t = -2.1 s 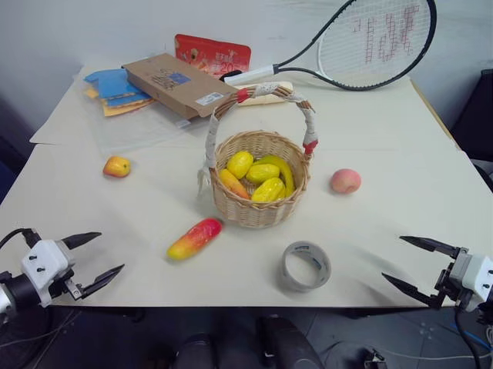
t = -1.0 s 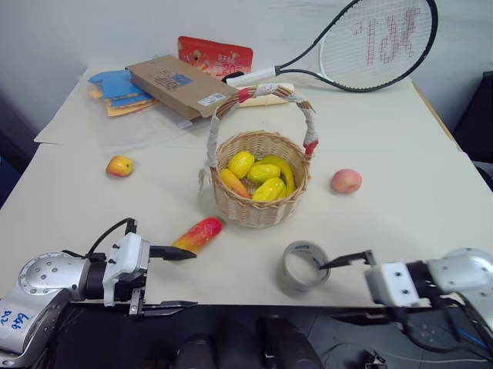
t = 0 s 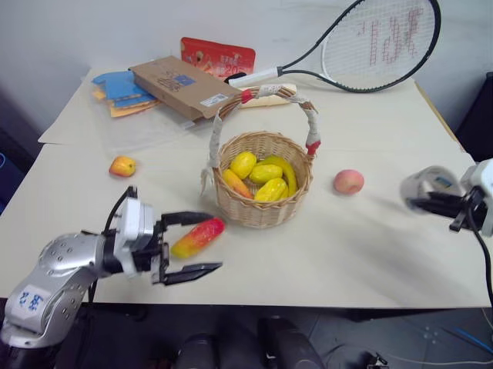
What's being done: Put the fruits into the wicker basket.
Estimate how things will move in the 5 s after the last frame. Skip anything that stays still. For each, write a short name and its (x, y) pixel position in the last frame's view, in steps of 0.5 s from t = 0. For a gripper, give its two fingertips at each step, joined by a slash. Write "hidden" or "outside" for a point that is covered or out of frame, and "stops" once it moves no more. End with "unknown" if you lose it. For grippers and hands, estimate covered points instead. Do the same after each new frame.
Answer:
clear tape roll: (431, 191) (430, 193) (424, 190) (435, 204) (439, 204) (440, 202) (440, 202) (439, 202) (449, 208) (439, 200) (437, 199)
red-yellow apple: (122, 167) (119, 168) (112, 171) (127, 164) (128, 164) (129, 162) (127, 151) (122, 136) (223, 181) (285, 167) (293, 171)
long red-yellow mango: (198, 238) (196, 238) (191, 240) (202, 238) (202, 238) (203, 236) (202, 236) (202, 236) (210, 232) (202, 235) (201, 236)
pink peach: (349, 182) (347, 179) (340, 178) (353, 187) (355, 186) (355, 184) (355, 184) (355, 184) (364, 188) (354, 183) (352, 183)
wicker basket: (262, 171) (260, 170) (254, 170) (268, 174) (269, 173) (270, 171) (270, 171) (270, 171) (280, 172) (268, 171) (266, 171)
left gripper: (215, 217)/(223, 264) (226, 203)/(235, 251) (106, 205)/(135, 230) (0, 234)/(18, 254) (74, 140)/(106, 151) (128, 155)/(149, 161) (127, 142)/(146, 153) (121, 124)/(139, 142) (228, 164)/(232, 197) (280, 139)/(291, 176) (222, 172)/(234, 208)
right gripper: (426, 193)/(409, 201) (434, 184)/(414, 202) (375, 200)/(361, 235) (303, 203)/(286, 251) (301, 204)/(284, 251) (304, 214)/(287, 258) (314, 217)/(294, 259) (325, 218)/(302, 258) (371, 208)/(339, 239) (376, 210)/(341, 238) (349, 210)/(321, 244)

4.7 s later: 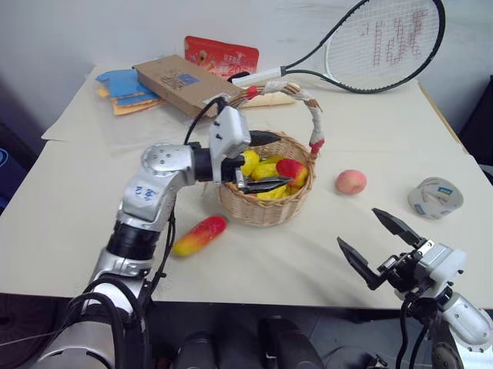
clear tape roll: (435, 198) (438, 200) (435, 198) (431, 196) (430, 194) (435, 193) (430, 190) (420, 186) (425, 188) hidden hidden
red-yellow apple: (292, 172) (295, 170) (291, 169) (288, 169) (287, 168) (288, 166) (285, 165) (279, 164) (280, 164) (278, 164) (285, 171)
long red-yellow mango: (200, 236) (202, 235) (202, 235) (232, 205) (263, 184) (265, 188) (261, 187) (256, 186) (257, 187) (256, 189) (257, 194)
pink peach: (350, 182) (354, 183) (351, 183) (347, 182) (346, 181) (347, 180) (346, 178) (317, 171) (270, 170) (250, 172) (248, 175)
wicker basket: (264, 170) (267, 171) (264, 171) (261, 171) (260, 171) (262, 169) (258, 168) (251, 168) (252, 168) (249, 168) (256, 172)
left gripper: (282, 138)/(293, 179) (182, 195)/(194, 227) (187, 219)/(201, 243) (229, 196)/(243, 218) (258, 165)/(272, 197) (222, 164)/(232, 208) (213, 169)/(222, 215) (197, 178)/(206, 222) (188, 188)/(198, 229) (188, 182)/(199, 224) (187, 183)/(199, 224)
right gripper: (372, 208)/(337, 237) (333, 212)/(310, 249) (327, 216)/(308, 254) (338, 213)/(315, 249) (366, 191)/(335, 217) (354, 158)/(326, 169) (350, 166)/(328, 179) (317, 165)/(298, 185) (284, 156)/(267, 178) (301, 136)/(286, 163) (292, 145)/(287, 159)

